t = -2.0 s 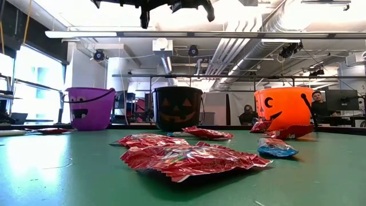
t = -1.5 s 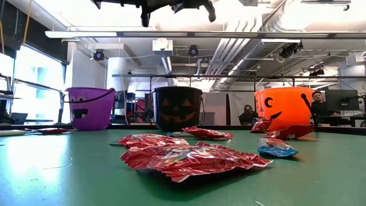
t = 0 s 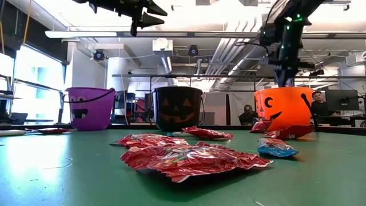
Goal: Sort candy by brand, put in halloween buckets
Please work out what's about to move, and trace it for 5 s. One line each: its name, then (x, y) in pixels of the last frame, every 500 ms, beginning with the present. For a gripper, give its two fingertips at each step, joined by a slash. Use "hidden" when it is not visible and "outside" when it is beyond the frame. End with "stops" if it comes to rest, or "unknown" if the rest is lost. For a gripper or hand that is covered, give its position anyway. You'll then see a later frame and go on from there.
robot's left gripper: (165, 22)/(168, 15) (165, 22)/(168, 16) (165, 22)/(168, 16) (165, 23)/(168, 17) (165, 25)/(167, 19) (167, 22)/(169, 16) (168, 21)/(168, 21) (167, 24)/(167, 24) stops
robot's right gripper: (281, 90)/(282, 90) (281, 103)/(282, 103) (280, 102)/(285, 103) (270, 80)/(278, 81) (267, 48)/(268, 49) (267, 29)/(267, 29) (317, 33)/(319, 36) outside outside outside outside

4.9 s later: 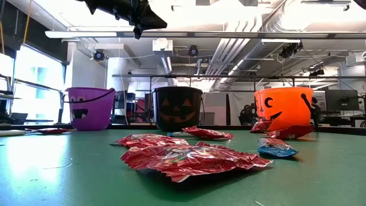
blue and white candy bar: hidden hidden hidden (345, 73) (302, 62) (287, 65) (279, 83) hidden hidden hidden hidden
robot's right gripper: outside outside outside (332, 73)/(332, 73) (284, 48)/(284, 48) (277, 56)/(277, 56) (274, 82)/(274, 82) (275, 99)/(275, 99) (277, 99)/(277, 99) (276, 93)/(281, 92) (281, 71)/(281, 71)

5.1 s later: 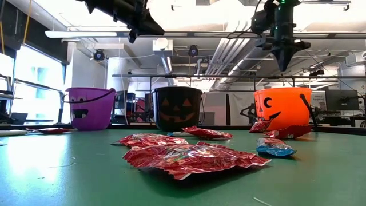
robot's left gripper: (164, 33)/(164, 33) (157, 43)/(158, 42) (146, 39)/(146, 39) (143, 42)/(143, 42) (136, 41)/(136, 41) (107, 54)/(106, 49) (141, 73)/(141, 68) (170, 100)/(171, 96) (173, 119)/(175, 120) (172, 136)/(171, 140) (173, 138)/(173, 139)
robot's right gripper: (283, 71)/(283, 71) (288, 71)/(288, 71) (289, 66)/(289, 66) (295, 70)/(295, 70) (300, 68)/(300, 68) (290, 68)/(290, 68) (285, 67)/(285, 67) stops

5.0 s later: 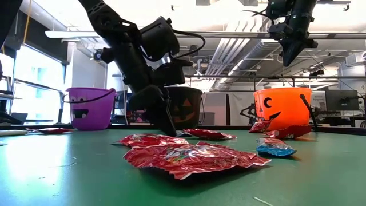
blue and white candy bar: (182, 134) (182, 134) (182, 134) (181, 134) (170, 134) (166, 134) (166, 134) (164, 132) (152, 132) stops
robot's left gripper: (173, 138)/(173, 139) (184, 114)/(184, 115) (188, 115)/(190, 116) (189, 133)/(190, 134) (165, 133)/(165, 133) (153, 121)/(154, 118) (146, 130)/(151, 131) (142, 137)/(145, 138) (145, 137)/(145, 137) (152, 126)/(153, 126) (156, 121)/(157, 124)

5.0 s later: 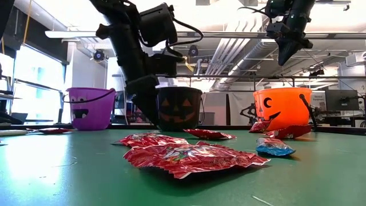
blue and white candy bar: (151, 134) (152, 134) (153, 134) (155, 133) (165, 123) (165, 121) (158, 134) stops
robot's left gripper: (156, 121)/(157, 124) (150, 126)/(151, 130) (153, 128)/(154, 131) (154, 133)/(154, 133) (162, 118)/(162, 118) (169, 89)/(169, 89) (156, 93)/(156, 93) (163, 108)/(164, 106) (160, 121)/(162, 116) (158, 136)/(159, 132) (158, 135)/(158, 135)
robot's right gripper: (280, 65)/(280, 65) (280, 65)/(280, 65) (279, 65)/(279, 65) (279, 65)/(279, 65) (273, 61)/(273, 61) (257, 54)/(257, 54) (242, 55)/(241, 62) (239, 55)/(239, 63) (237, 59)/(239, 66) (235, 65)/(238, 71) (234, 69)/(237, 74)

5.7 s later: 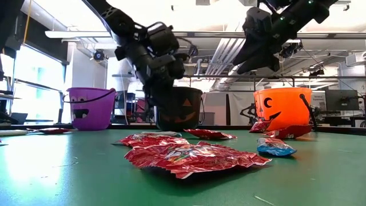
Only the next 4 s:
blue and white candy bar: (161, 134) (161, 134) (161, 134) (160, 134) (178, 120) (203, 83) (215, 51) (221, 39) (222, 37)
robot's left gripper: (177, 116)/(177, 114) (169, 126)/(176, 124) (168, 136)/(174, 137) (171, 138)/(173, 138) (190, 113)/(190, 113) (212, 77)/(212, 77) (218, 36)/(218, 36) (222, 23)/(222, 23) (222, 24)/(222, 24)
robot's right gripper: (233, 66)/(237, 73) (233, 67)/(238, 74) (234, 68)/(238, 74) (234, 69)/(239, 74) (231, 64)/(236, 71) (227, 56)/(232, 66) (216, 40)/(224, 53) (216, 36)/(220, 43) (217, 38)/(218, 39)

